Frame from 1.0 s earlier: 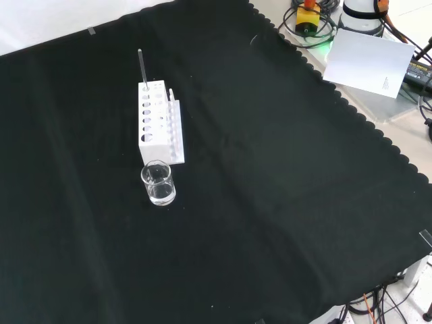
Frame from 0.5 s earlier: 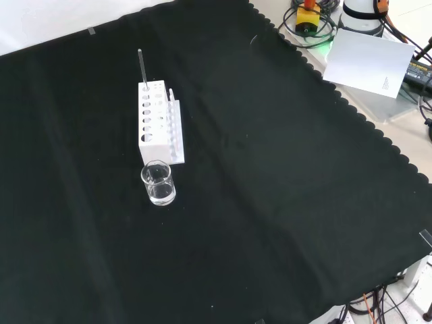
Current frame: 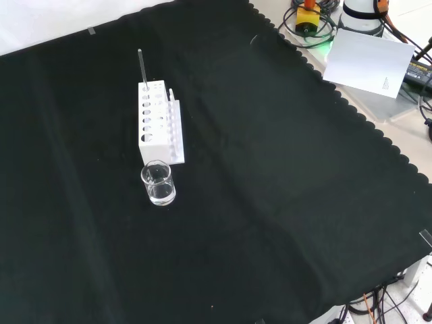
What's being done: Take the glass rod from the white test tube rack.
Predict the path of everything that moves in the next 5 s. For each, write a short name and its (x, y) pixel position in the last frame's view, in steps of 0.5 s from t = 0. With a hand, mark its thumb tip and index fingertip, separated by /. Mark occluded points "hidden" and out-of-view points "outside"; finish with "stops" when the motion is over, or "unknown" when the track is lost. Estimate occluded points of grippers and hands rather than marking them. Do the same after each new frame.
white five-fingered robot hand: outside outside outside outside (152, 2)/(104, 0) (151, 9)/(103, 6) (150, 21)/(103, 16) (149, 33)/(103, 26) (151, 43)/(108, 38) (151, 48)/(114, 45) (151, 53)/(120, 52)

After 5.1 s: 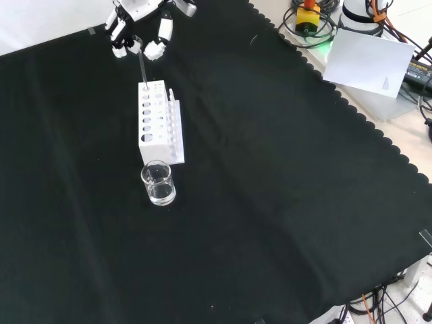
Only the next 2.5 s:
thin glass rod: (145, 80) (144, 80) (144, 80) (143, 76) (142, 59) (142, 48)
white five-fingered robot hand: (151, 54)/(121, 53) (149, 54)/(126, 53) (148, 53)/(131, 53) (146, 48)/(135, 48) (146, 27)/(133, 23) (148, 12)/(134, 9)

